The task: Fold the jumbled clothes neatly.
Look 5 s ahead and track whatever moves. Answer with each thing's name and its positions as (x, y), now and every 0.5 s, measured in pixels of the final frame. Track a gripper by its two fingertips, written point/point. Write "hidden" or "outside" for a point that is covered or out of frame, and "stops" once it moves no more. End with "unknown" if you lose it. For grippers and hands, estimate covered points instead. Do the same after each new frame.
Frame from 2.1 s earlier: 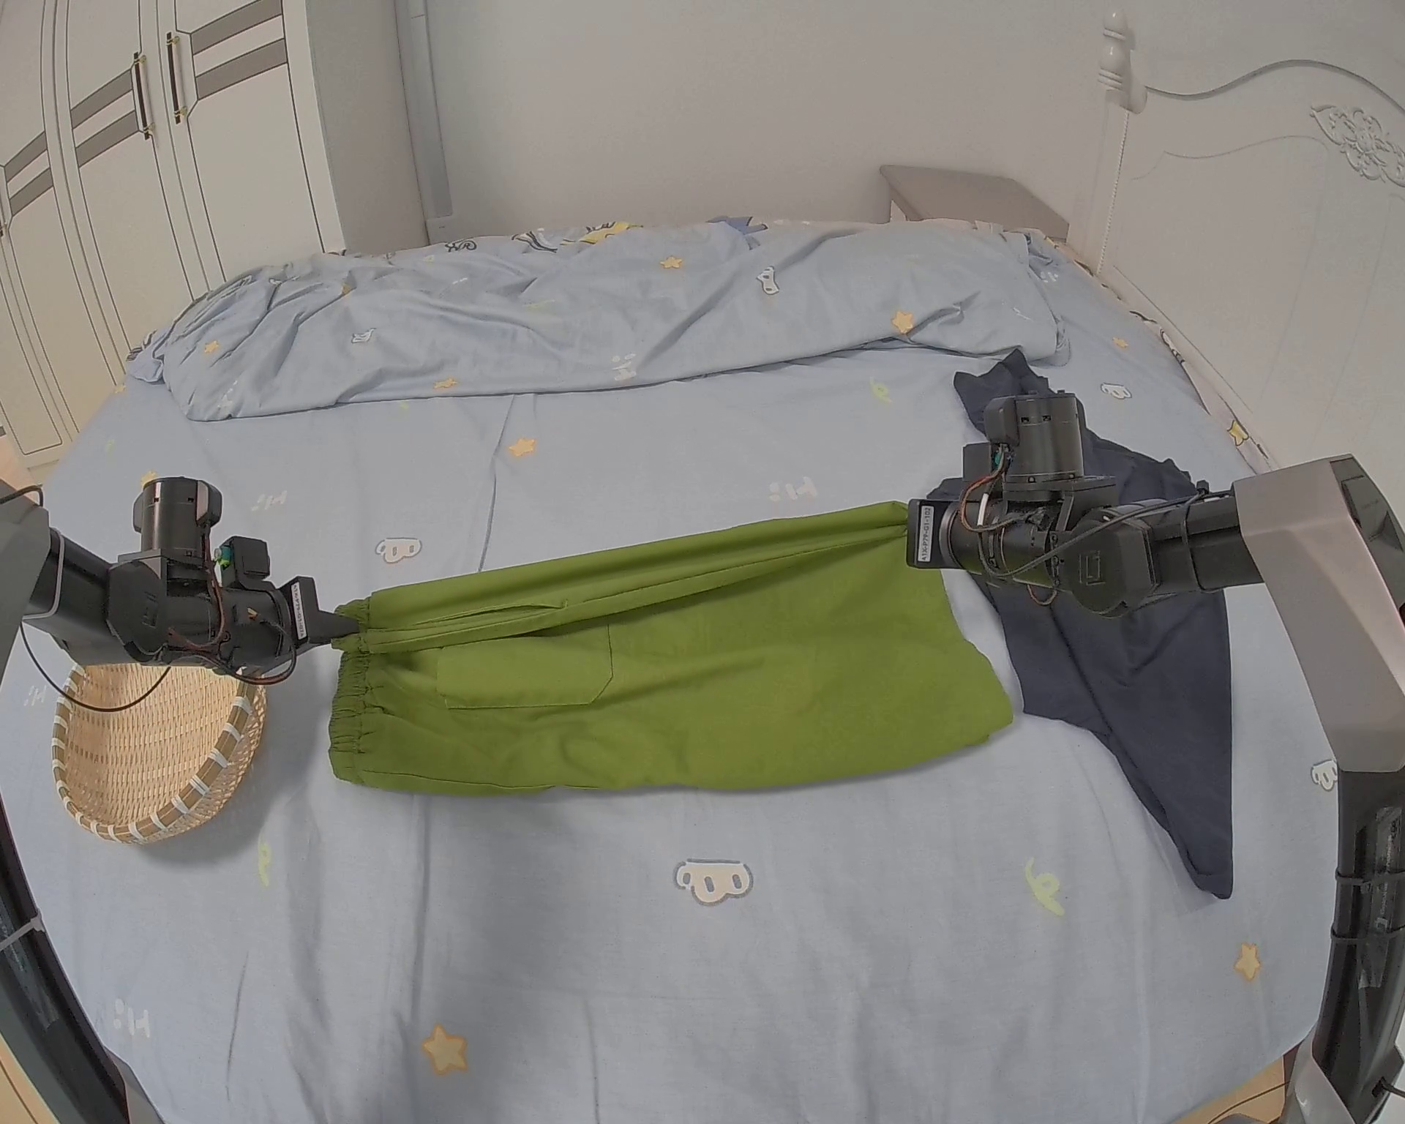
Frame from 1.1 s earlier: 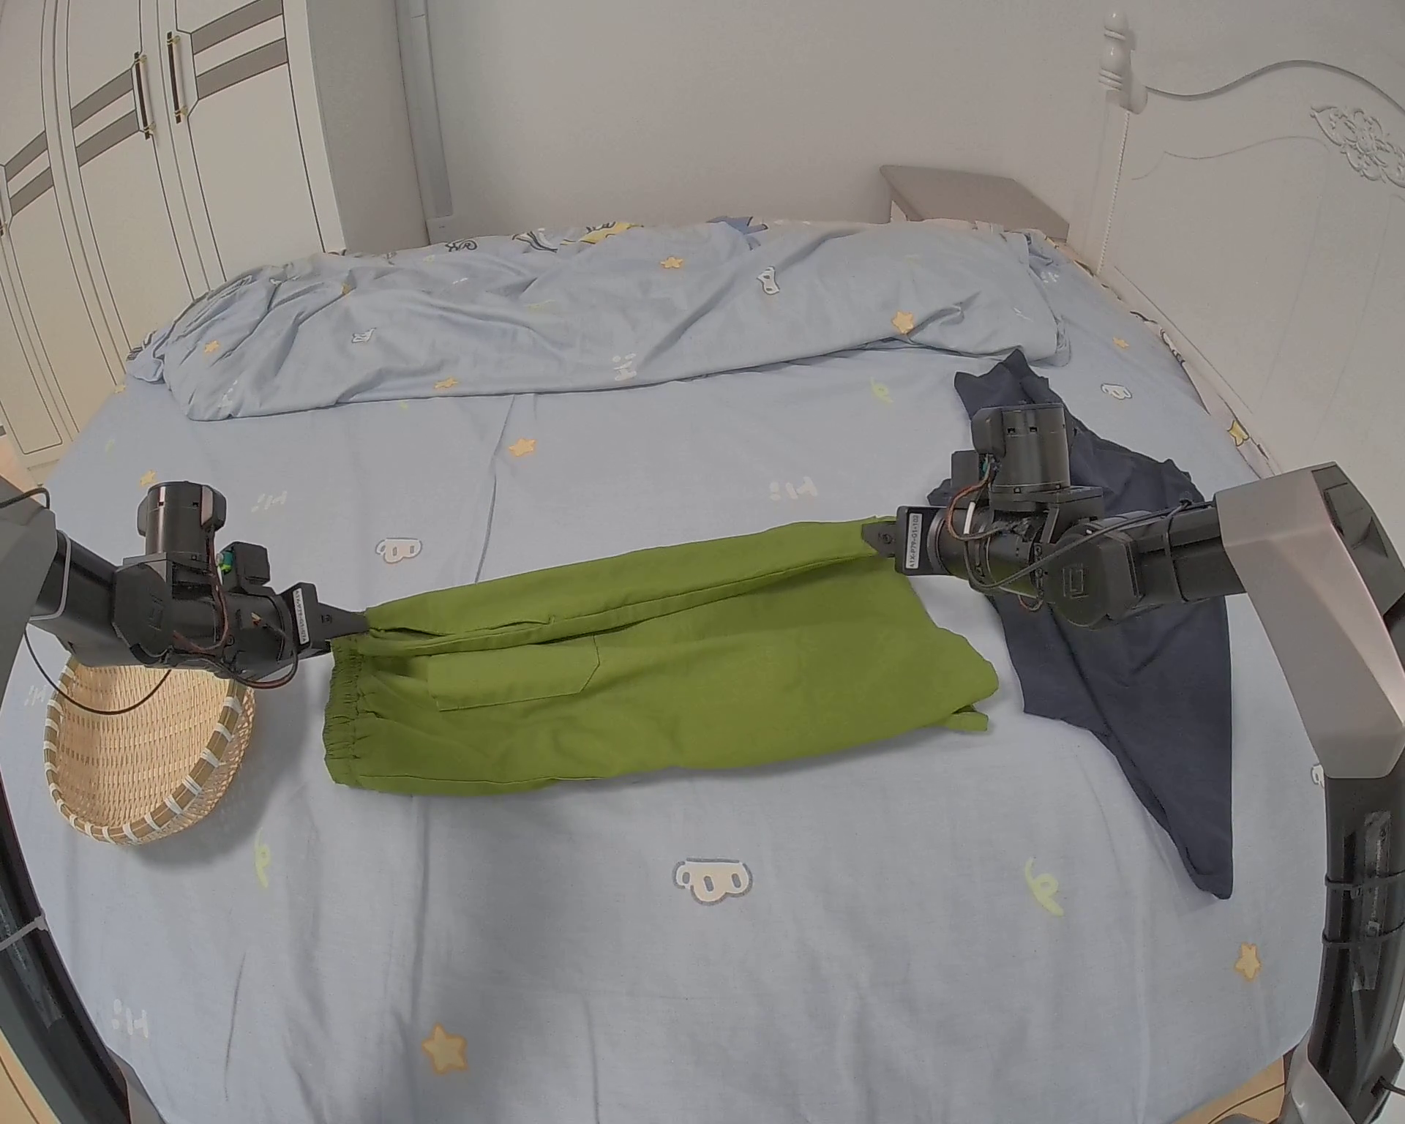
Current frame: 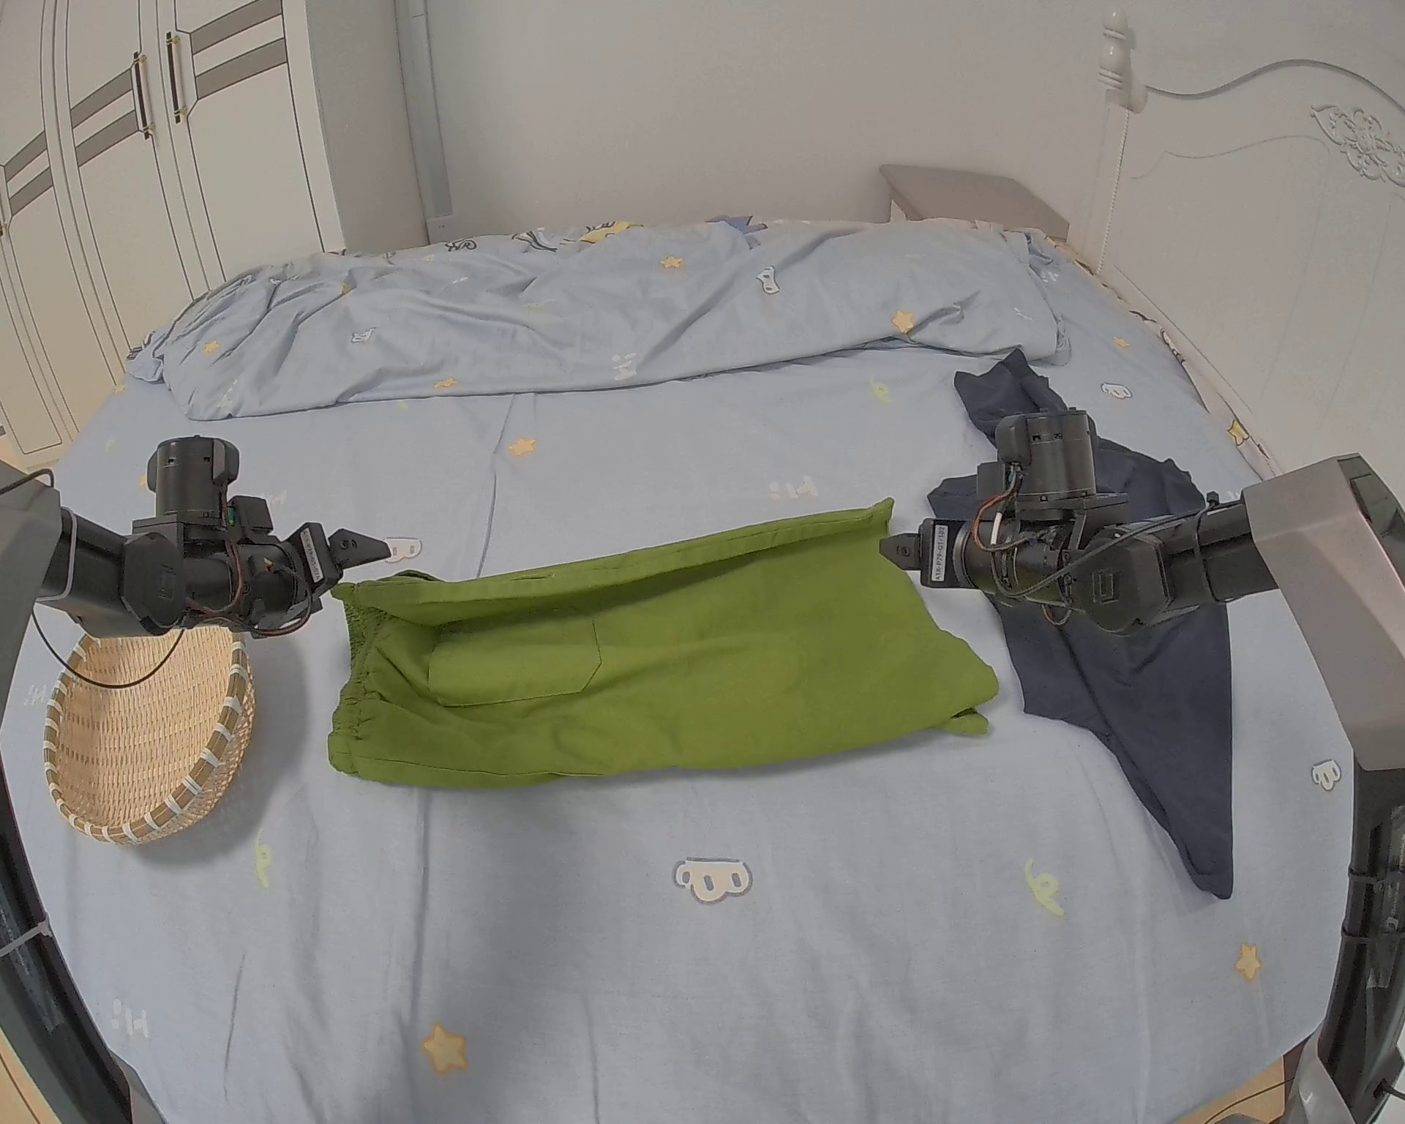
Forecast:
robot's left gripper: (322, 598)/(388, 553) (359, 582)/(435, 538) (390, 627)/(467, 592) (385, 645)/(461, 613) (385, 568)/(454, 518) (384, 566)/(448, 511) (348, 599)/(418, 540) (321, 690)/(392, 647) (354, 693)/(423, 652) (369, 695)/(425, 643) (384, 685)/(404, 666)
robot's right gripper: (888, 544)/(979, 547) (958, 539)/(1049, 560) (986, 522)/(1076, 547) (990, 522)/(1080, 547) (988, 526)/(1079, 551) (989, 530)/(1079, 554) (986, 512)/(1075, 538) stops

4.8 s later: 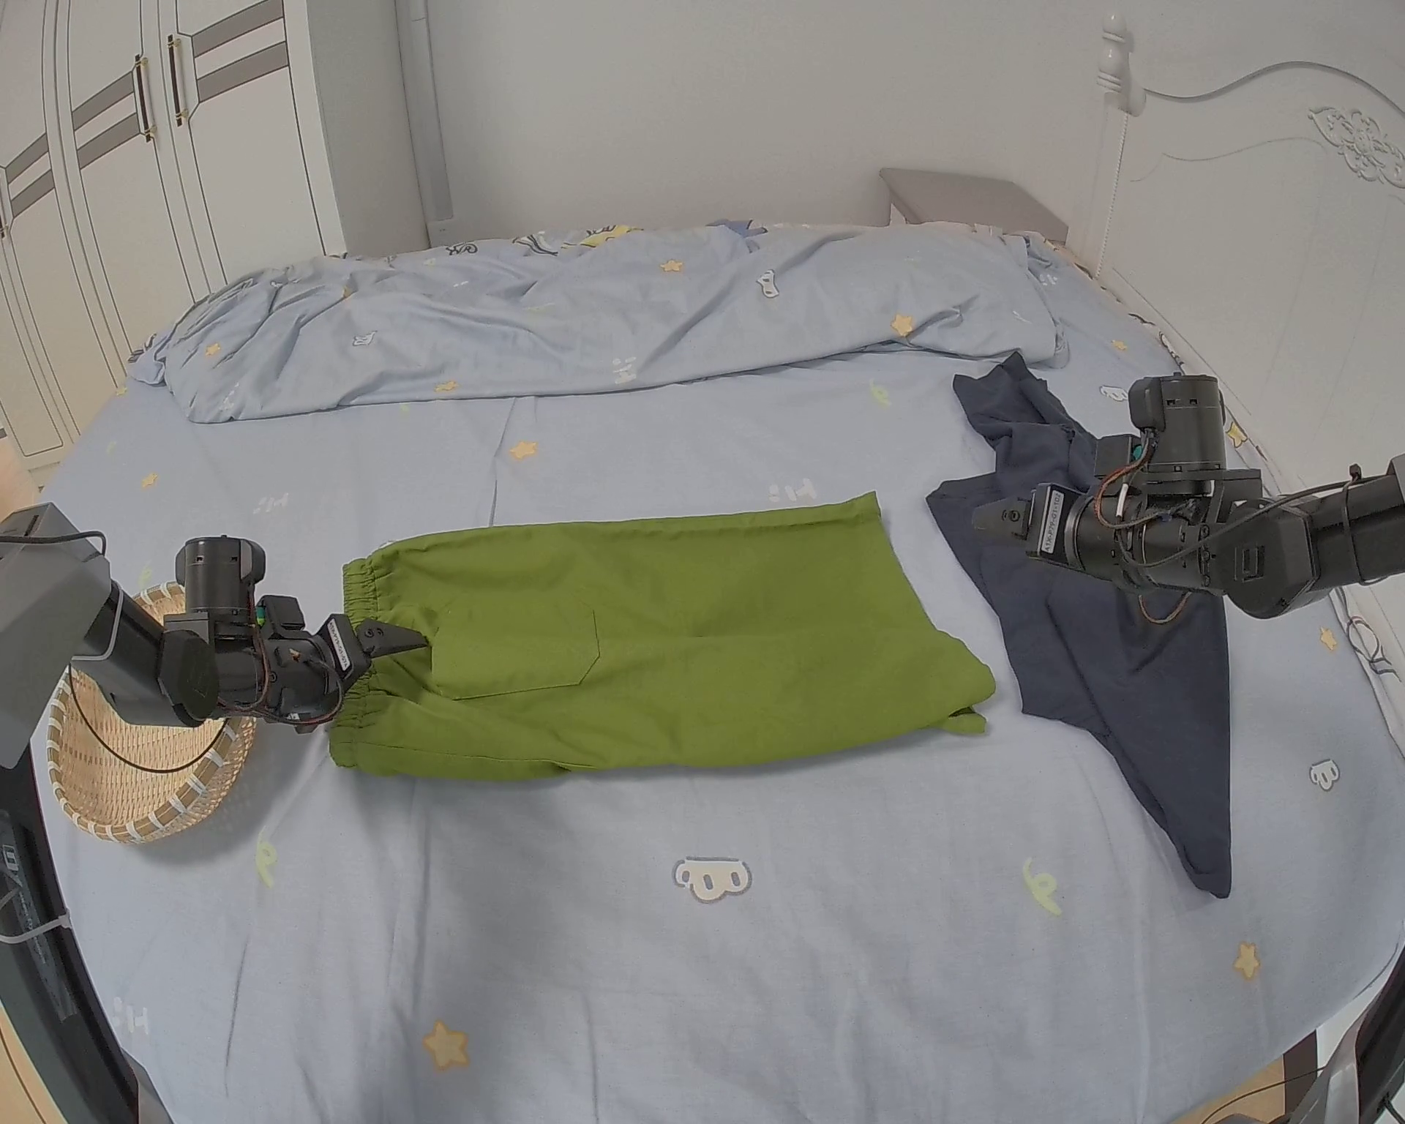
green shorts: (648, 643) (644, 641) (637, 640) (627, 646) (626, 648) (626, 649) (626, 652) (625, 652) (621, 652) (619, 661) (624, 729)
robot's left gripper: (370, 698)/(423, 646) (387, 677)/(395, 668) (373, 659)/(382, 651) (357, 671)/(367, 664) (353, 667)/(363, 660) (354, 669)/(364, 662) (354, 668)/(364, 661) (354, 669)/(364, 662) (349, 667)/(359, 660) (348, 670)/(358, 663) (335, 731)/(345, 726)
robot's right gripper: (979, 517)/(1066, 543) (980, 518)/(1067, 544) (980, 519)/(1067, 545) (967, 557)/(1034, 591) (912, 634)/(973, 666) (890, 655)/(953, 692) (878, 670)/(941, 706) (887, 683)/(949, 720) (914, 695)/(921, 699) (923, 688)/(929, 692) (972, 762)/(978, 766)

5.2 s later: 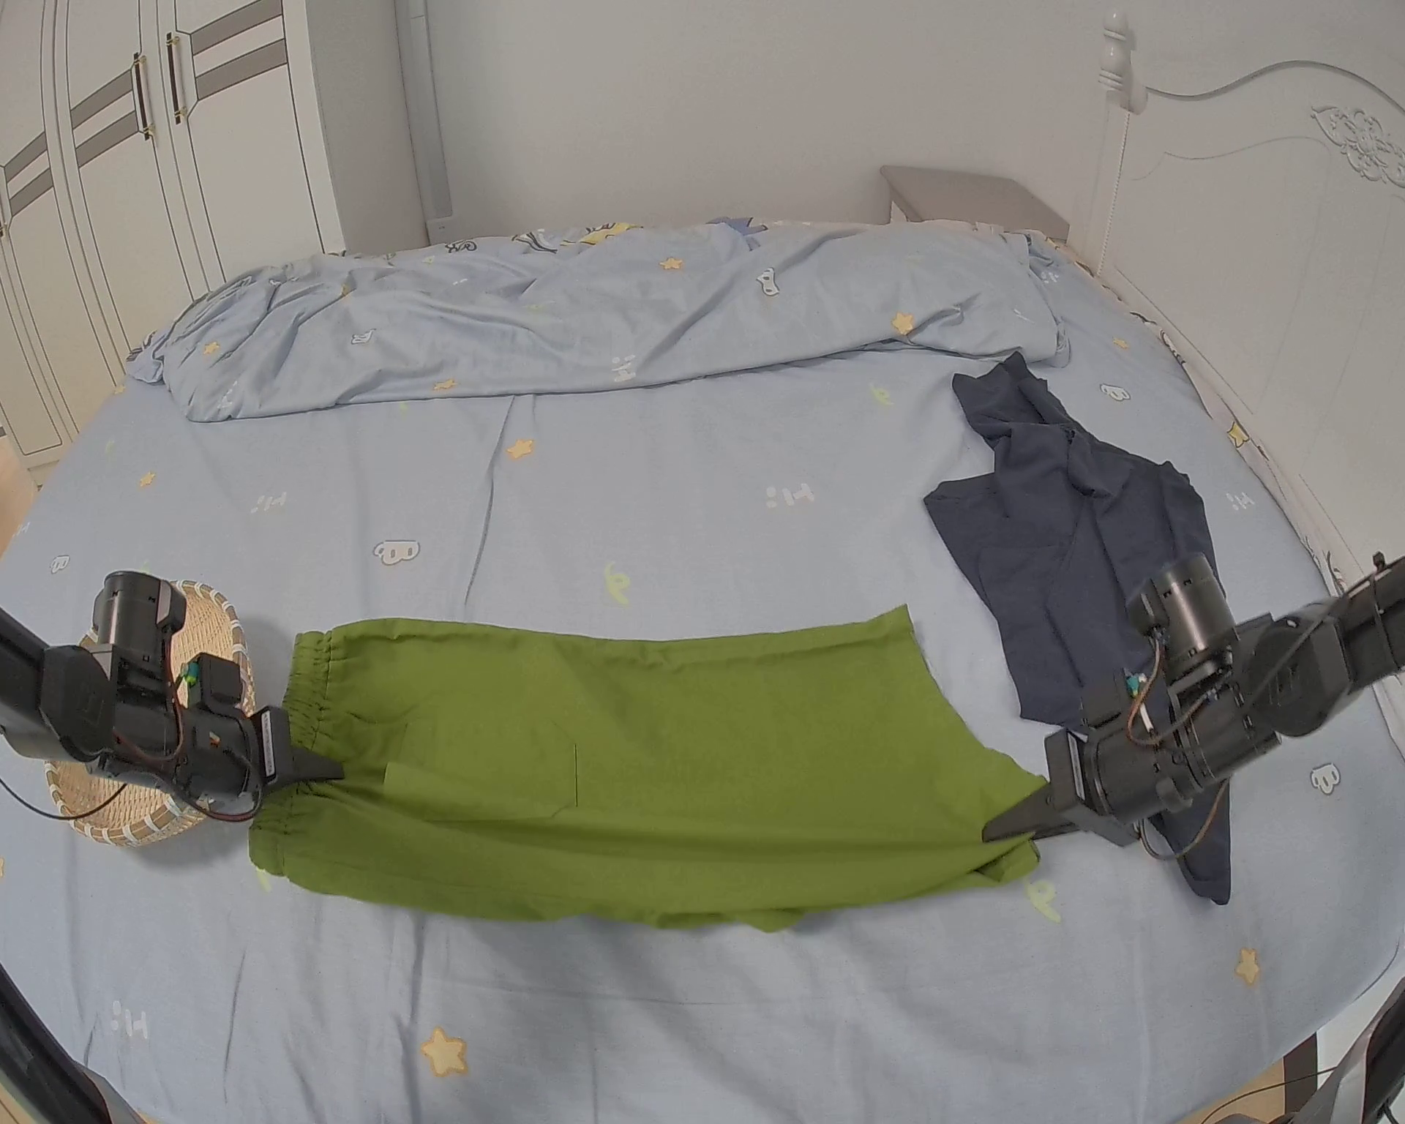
green shorts: (628, 771) (633, 892) (620, 911) (575, 902) (518, 899) (501, 891) (559, 896) (653, 916) (684, 929) (700, 940) (711, 944)
robot's left gripper: (324, 775)/(335, 770) (309, 890)/(320, 889) (290, 885)/(301, 885) (243, 846)/(255, 847) (167, 814)/(179, 815) (218, 798)/(233, 796) (403, 822)/(426, 818) (620, 804)/(646, 793) (697, 844)/(723, 834) (689, 869)/(813, 821) (647, 880)/(805, 808)
robot's right gripper: (993, 834)/(1000, 837) (1019, 973)/(1027, 973) (987, 982)/(1065, 974) (1031, 787)/(1106, 794) (1049, 770)/(1130, 777) (1046, 774)/(1127, 778) (1046, 776)/(1128, 779) (1046, 782)/(1127, 785) (1045, 786)/(1127, 788) (1043, 792)/(1125, 793) (1017, 820)/(1101, 812)

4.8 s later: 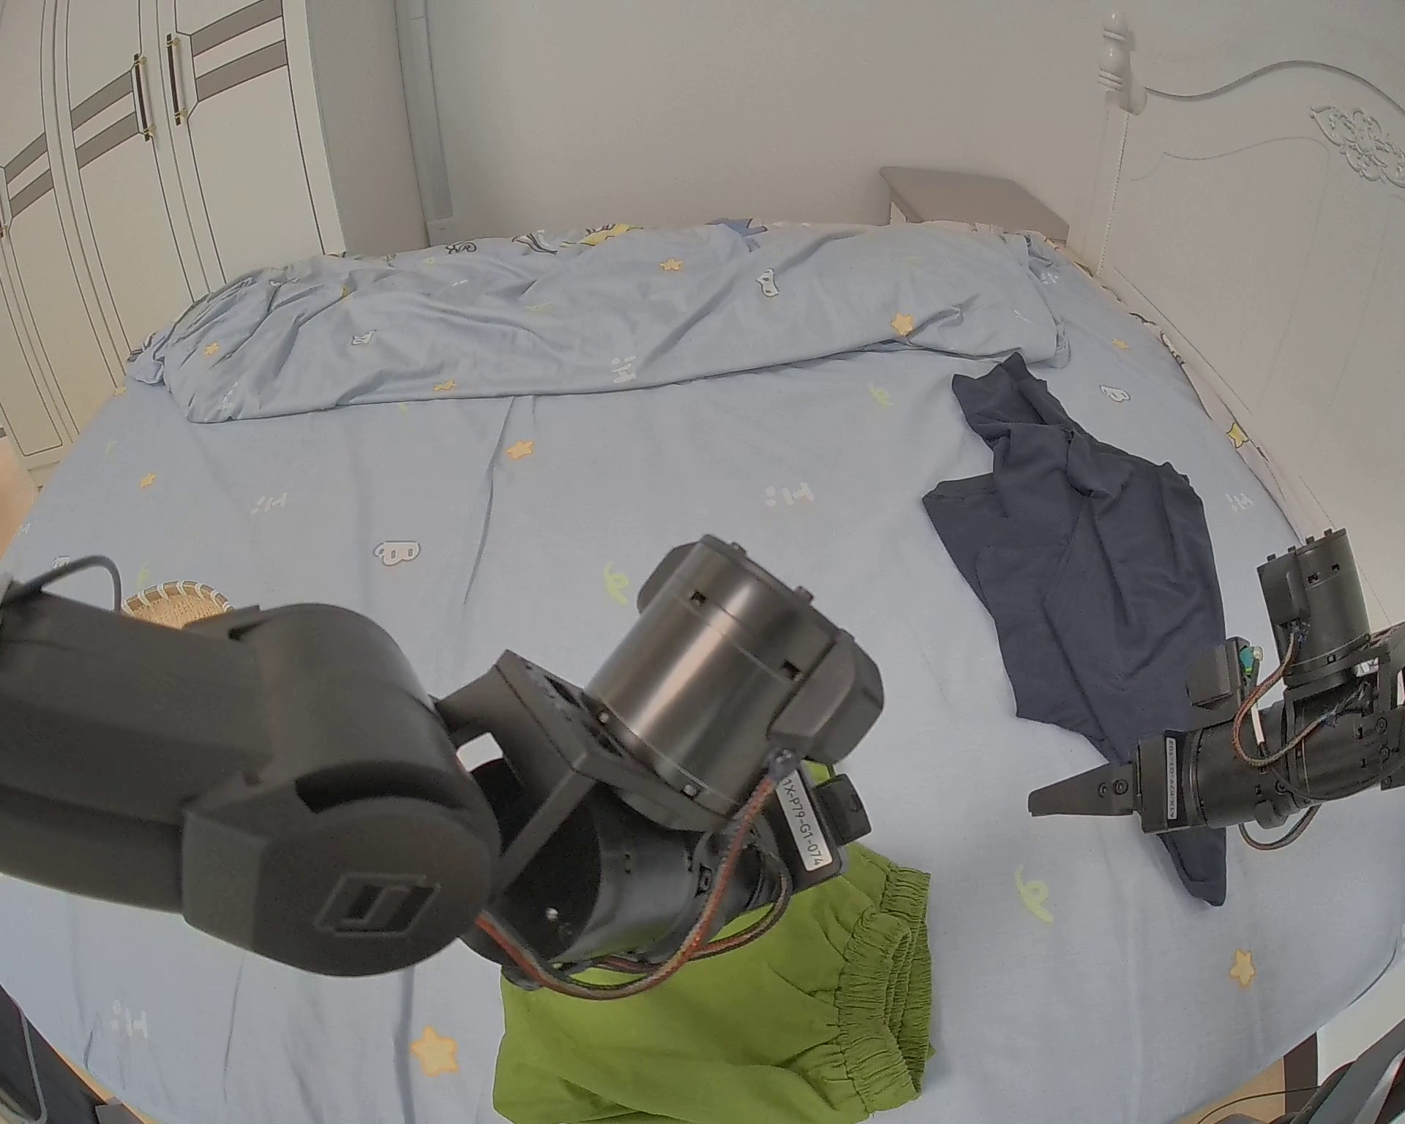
green shorts: (711, 944) (711, 944) (711, 944) (711, 944) (716, 944) (714, 940) (677, 907) (578, 823) (559, 805) (578, 843) (584, 865)
robot's left gripper: (691, 884)/(854, 815) (531, 900)/(657, 872) (482, 933)/(574, 926) (537, 978)/(623, 976) (592, 984)/(679, 986) (627, 972)/(671, 971) (618, 920)/(628, 918) (538, 788)/(548, 785) (530, 780)/(541, 778) (575, 846)/(587, 846) (578, 859)/(590, 860)
robot's right gripper: (1034, 803)/(1117, 801) (962, 839)/(1047, 821) (763, 976)/(859, 939) (775, 1054)/(871, 1019) (790, 1066)/(882, 1033) (792, 1067)/(883, 1034) (861, 884)/(946, 874) (984, 728)/(1062, 737) (997, 713)/(1073, 723) stops

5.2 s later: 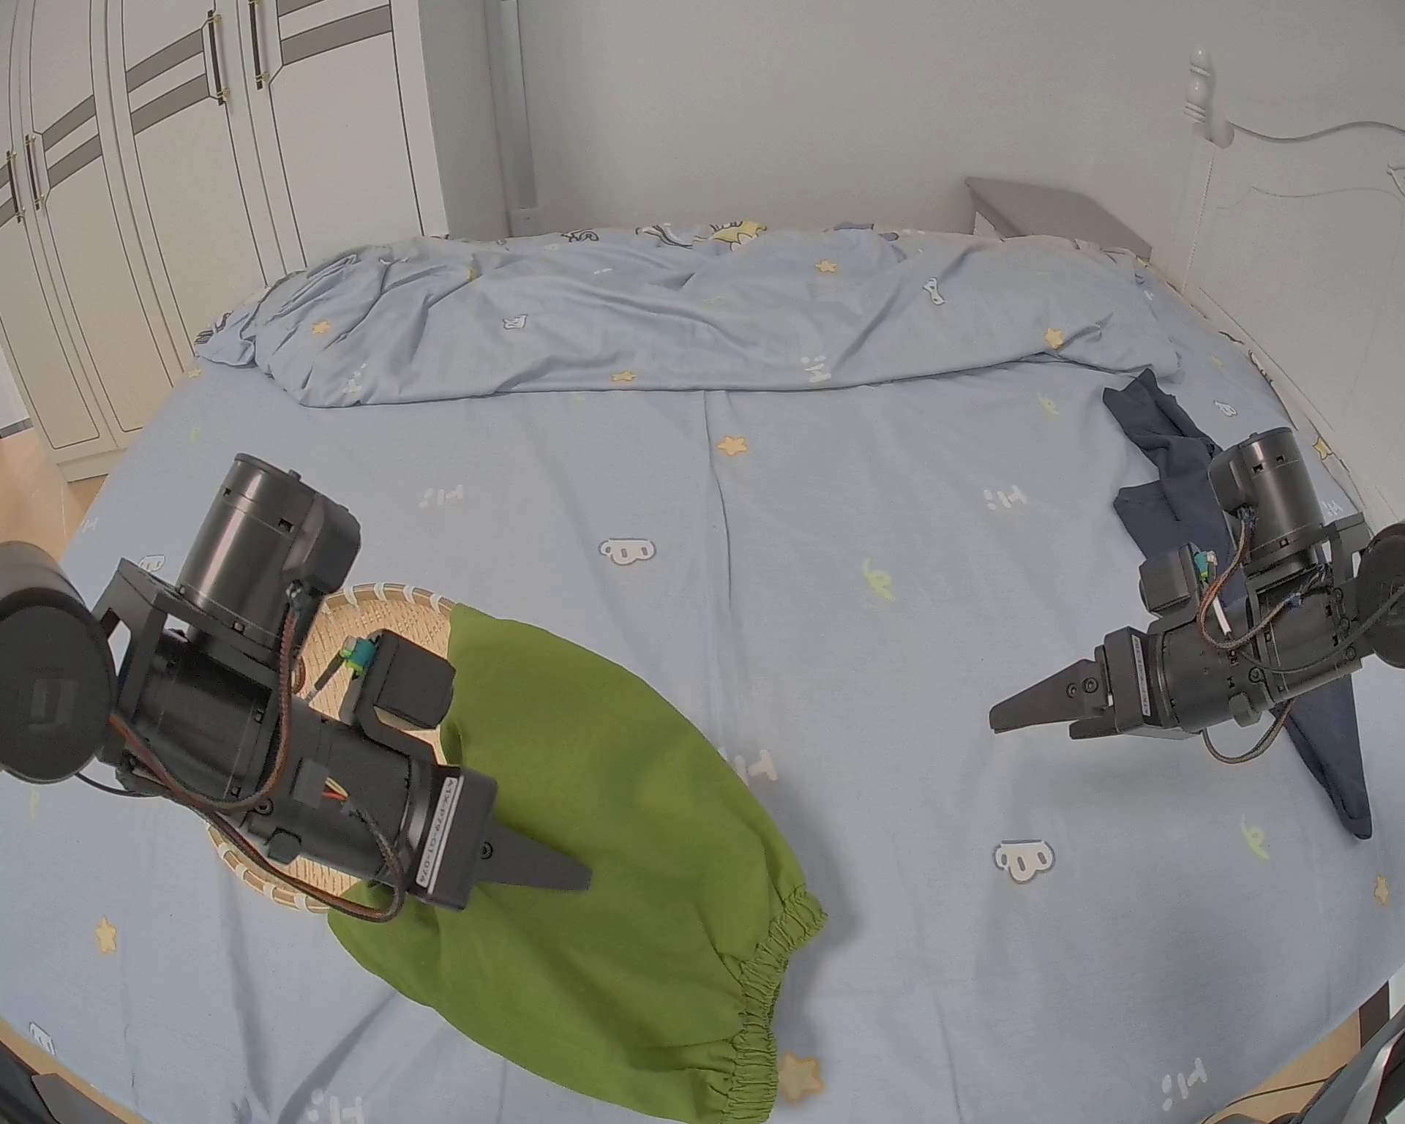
green shorts: (582, 869) (549, 779) (386, 609) (353, 670) (341, 708) stops
robot's left gripper: (574, 868)/(586, 871) (516, 778)/(526, 785) (321, 536)/(330, 536) (278, 657)/(285, 655) (300, 749)/(308, 747) (268, 744)/(331, 725) (194, 703)/(267, 683) (103, 755)/(178, 788) (125, 978)/(223, 1070) (84, 957)/(185, 1012) (62, 945)/(159, 993)
robot's right gripper: (995, 720)/(1072, 730) (995, 722)/(1072, 731) (995, 725)/(1073, 733) (995, 725)/(1073, 733) (991, 732)/(1069, 738) (991, 733)/(1069, 739) (1028, 711)/(1103, 711) (1242, 752)/(1288, 701) (1327, 932)/(1376, 846) (1334, 913)/outside (1305, 938)/(1391, 881)

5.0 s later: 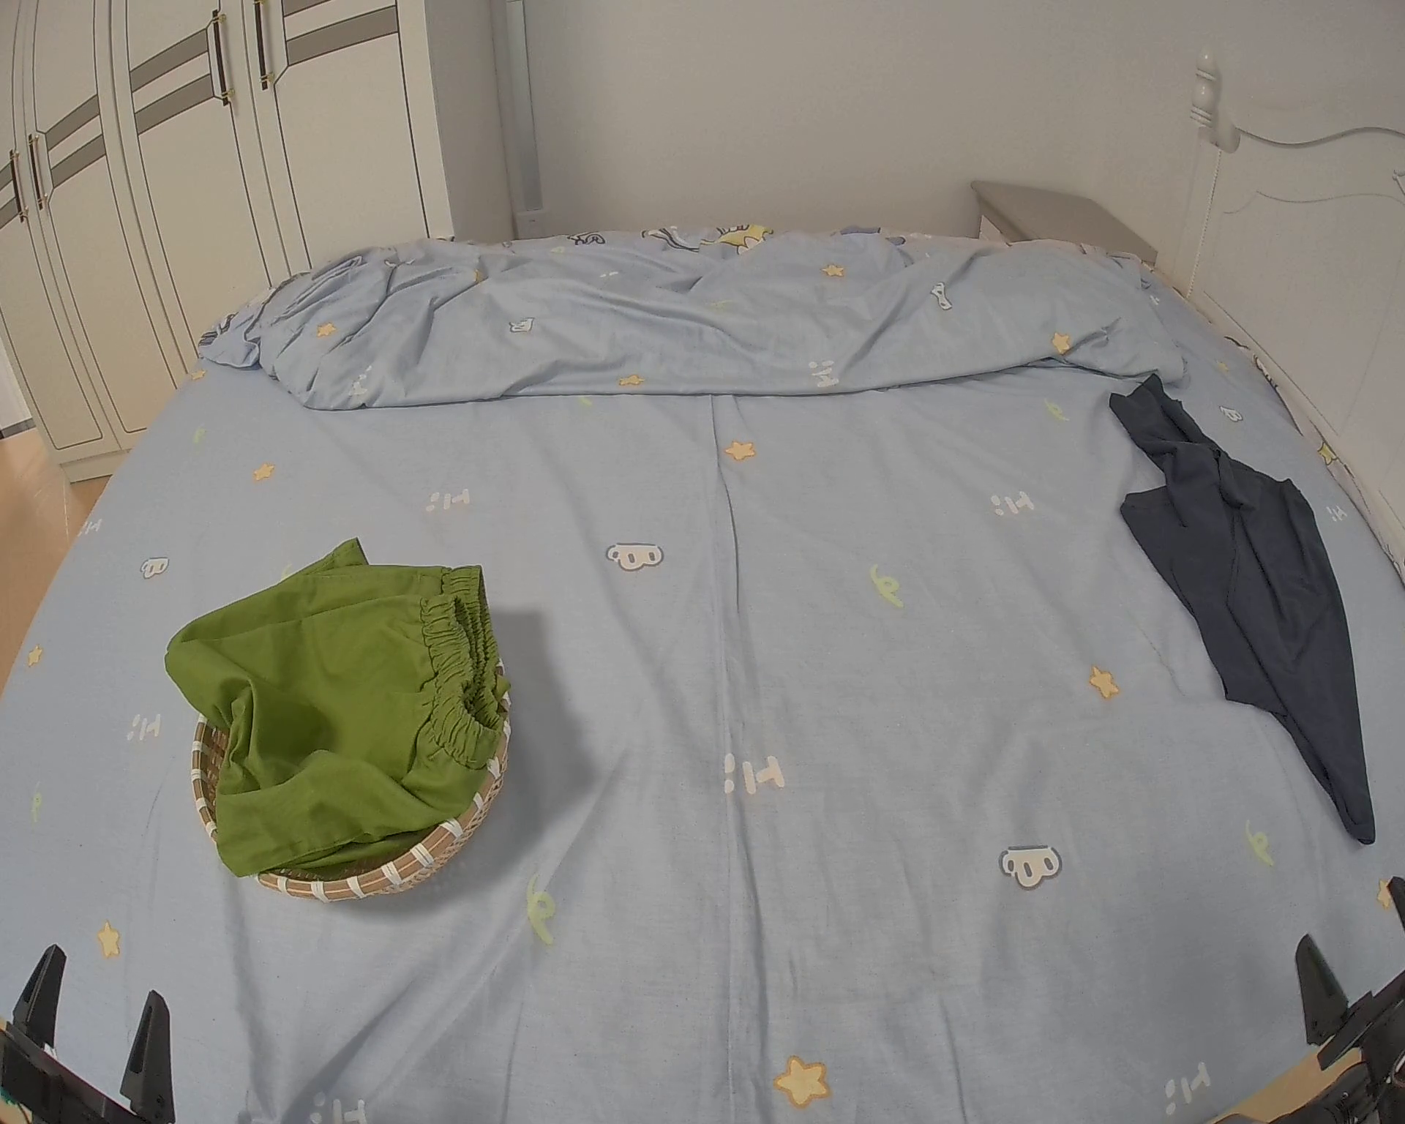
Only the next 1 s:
robot's right gripper: (1305, 938)/(1391, 881) (1305, 938)/(1380, 898) (1285, 960)/(1366, 905)

